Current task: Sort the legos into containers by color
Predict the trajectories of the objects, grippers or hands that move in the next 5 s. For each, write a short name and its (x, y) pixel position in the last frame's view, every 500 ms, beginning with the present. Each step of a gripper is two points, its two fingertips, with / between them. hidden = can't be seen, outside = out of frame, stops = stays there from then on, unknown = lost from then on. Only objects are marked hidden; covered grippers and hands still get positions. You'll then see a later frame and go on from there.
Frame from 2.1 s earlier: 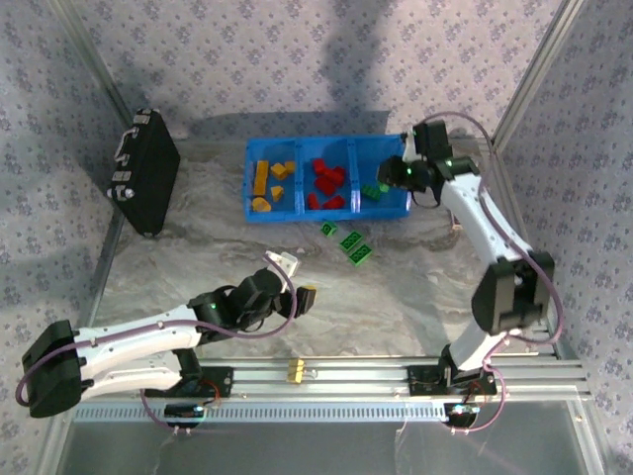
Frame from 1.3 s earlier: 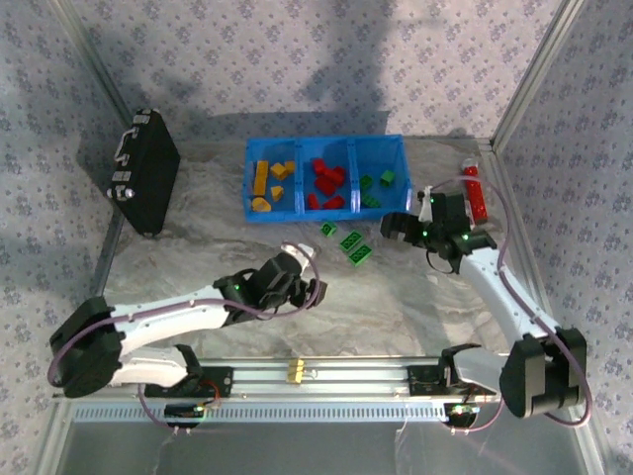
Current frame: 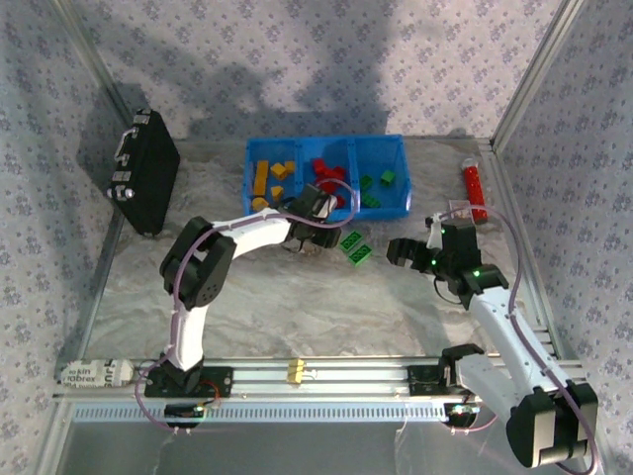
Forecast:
robot's left gripper: (312, 229)/(333, 237) (321, 228)/(340, 236) (328, 230)/(336, 234) (352, 205)/(360, 210) (355, 177)/(377, 190) (353, 199)/(370, 217) (293, 236)/(316, 250) (269, 282)/(293, 291) (260, 290)/(284, 297) (262, 295)/(286, 303) (261, 294)/(285, 303)
robot's right gripper: (392, 248)/(422, 254) (391, 249)/(420, 255) (391, 249)/(421, 256) (400, 246)/(430, 253) (405, 248)/(435, 256) (405, 252)/(436, 260) (393, 256)/(424, 261) (363, 258)/(394, 251) (349, 258)/(377, 245) (345, 261)/(370, 246) (351, 262)/(368, 251)

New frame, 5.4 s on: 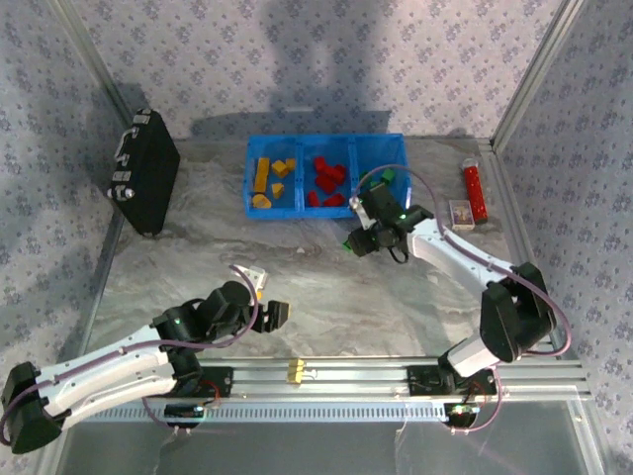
long green lego brick: hidden (376, 183) hidden hidden (386, 193) stops
robot's left gripper: (262, 296)/(286, 305) (264, 298)/(289, 308) (264, 298)/(290, 308) (265, 297)/(290, 307) (265, 297)/(290, 307) (264, 297)/(289, 307) (263, 297)/(288, 306) (263, 297)/(289, 307) (270, 292)/(295, 303) (287, 290)/(312, 304) (307, 291)/(330, 309)
robot's right gripper: (358, 243)/(377, 234) (361, 170)/(394, 165) (355, 227)/(389, 217) (342, 251)/(372, 239) (336, 246)/(364, 230) (337, 249)/(363, 232) (340, 251)/(362, 235) (344, 252)/(361, 241) (350, 255)/(368, 245) (370, 248)/(391, 240) (401, 228)/(424, 225)

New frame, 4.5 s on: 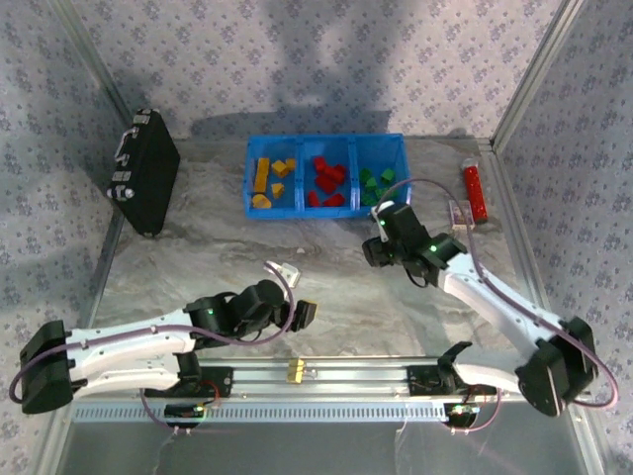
robot's left gripper: (287, 290)/(313, 304) (307, 291)/(330, 309) (307, 287)/(331, 306) (295, 282)/(320, 300) (285, 279)/(311, 295) (275, 258)/(304, 272) (260, 236)/(291, 248) (233, 226)/(270, 237) (214, 231)/(255, 239) (203, 238)/(244, 245) (191, 249)/(232, 254)
robot's right gripper: (371, 248)/(392, 240) (401, 227)/(424, 225) (392, 171)/(414, 171) (370, 169)/(405, 168) (384, 203)/(421, 202) (399, 207)/(438, 207) (416, 211)/(457, 212) (433, 222)/(475, 226) (441, 235)/(483, 242) (445, 245)/(486, 254) (446, 255)/(486, 265)

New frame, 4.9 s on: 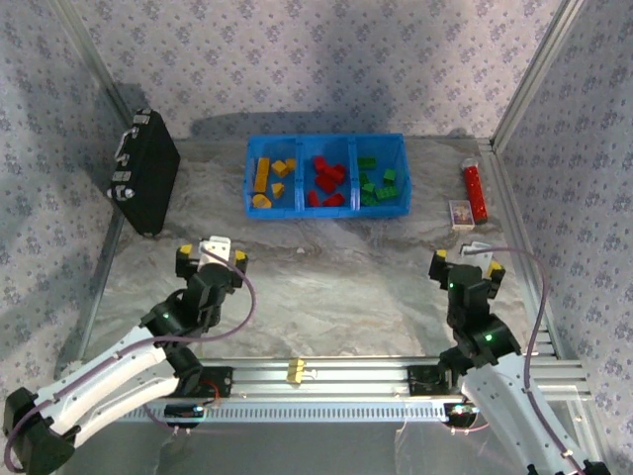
robot's left gripper: (193, 247)/(234, 252) (185, 253)/(226, 256) (175, 260)/(215, 260) (164, 264)/(203, 258) (161, 257)/(198, 248) (168, 244)/(203, 237) (174, 236)/(208, 231) (173, 228)/(207, 223) (184, 230)/(217, 229) stops
robot's right gripper: (445, 253)/(486, 262) (449, 260)/(489, 271) (448, 266)/(487, 277) (449, 262)/(487, 275) (446, 247)/(481, 259) (424, 233)/(460, 237) (432, 226)/(467, 231) (429, 224)/(463, 228) (420, 227)/(452, 227) stops

